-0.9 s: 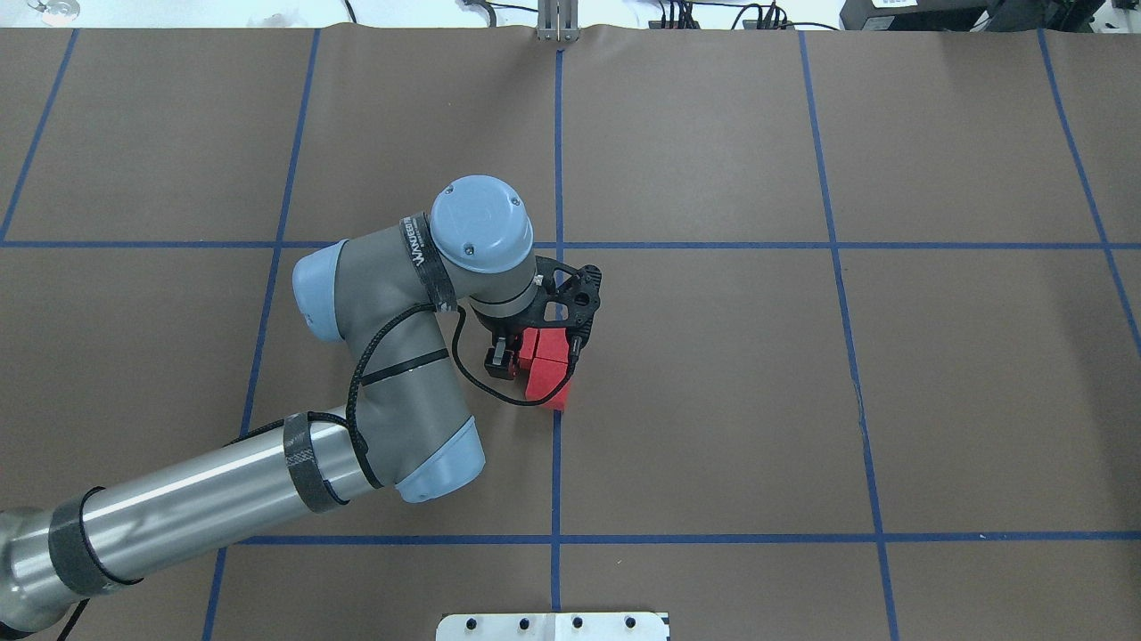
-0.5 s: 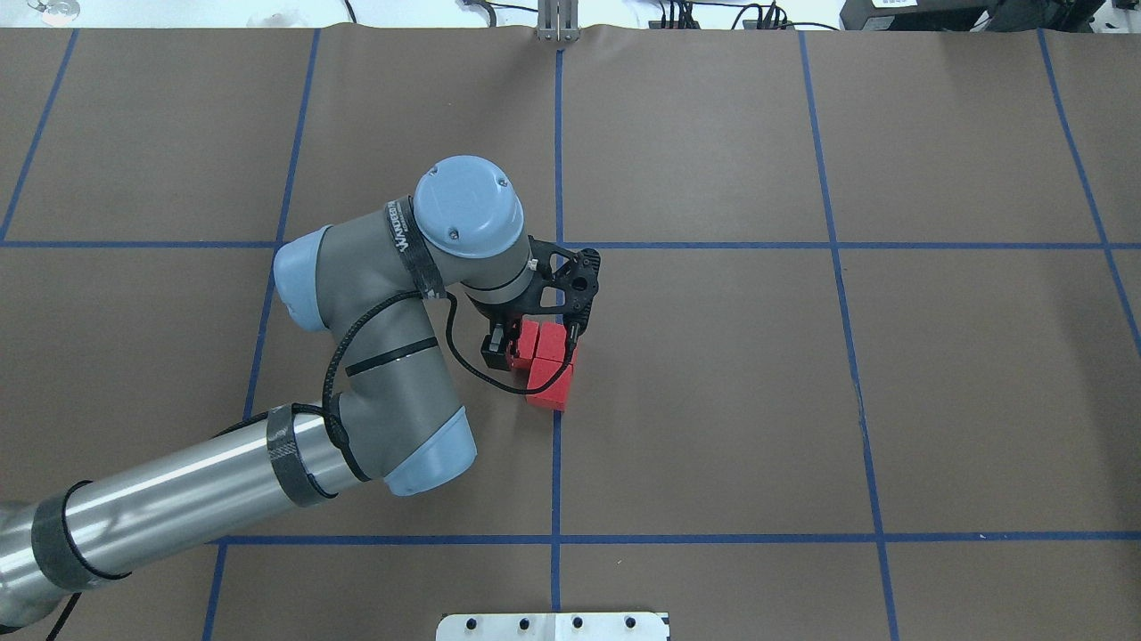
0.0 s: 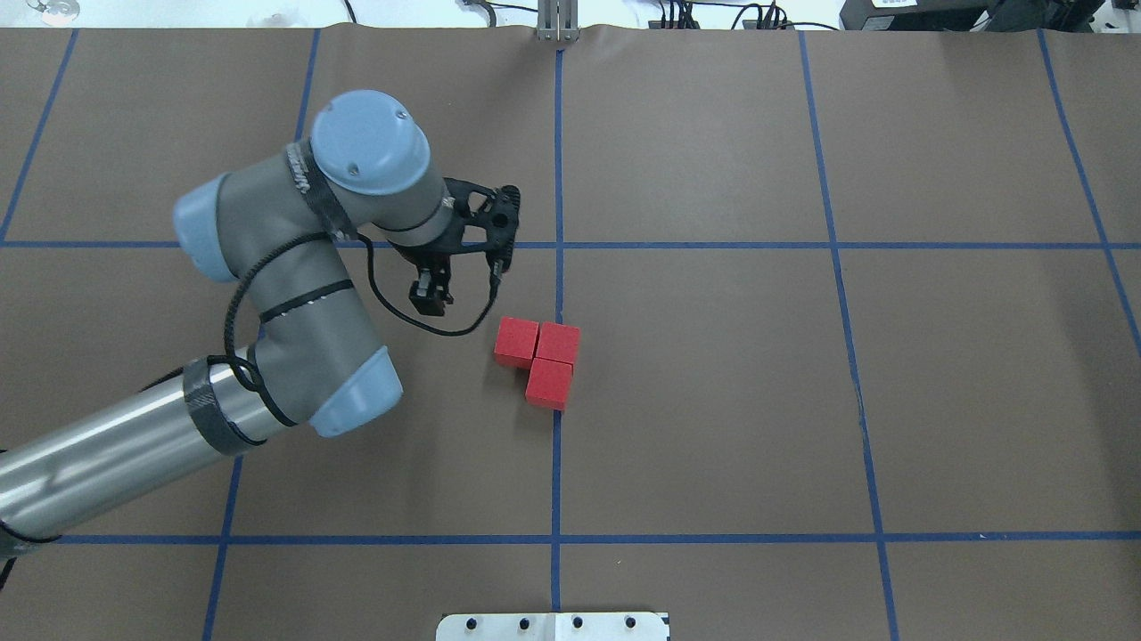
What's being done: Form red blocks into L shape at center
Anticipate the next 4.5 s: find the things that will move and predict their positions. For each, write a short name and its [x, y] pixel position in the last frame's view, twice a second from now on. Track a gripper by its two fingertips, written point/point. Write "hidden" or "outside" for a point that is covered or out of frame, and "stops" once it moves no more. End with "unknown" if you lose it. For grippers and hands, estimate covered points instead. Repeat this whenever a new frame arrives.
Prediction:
robot's left gripper: [389, 200]/[383, 265] [121, 149]/[136, 209] outside outside outside outside outside stops

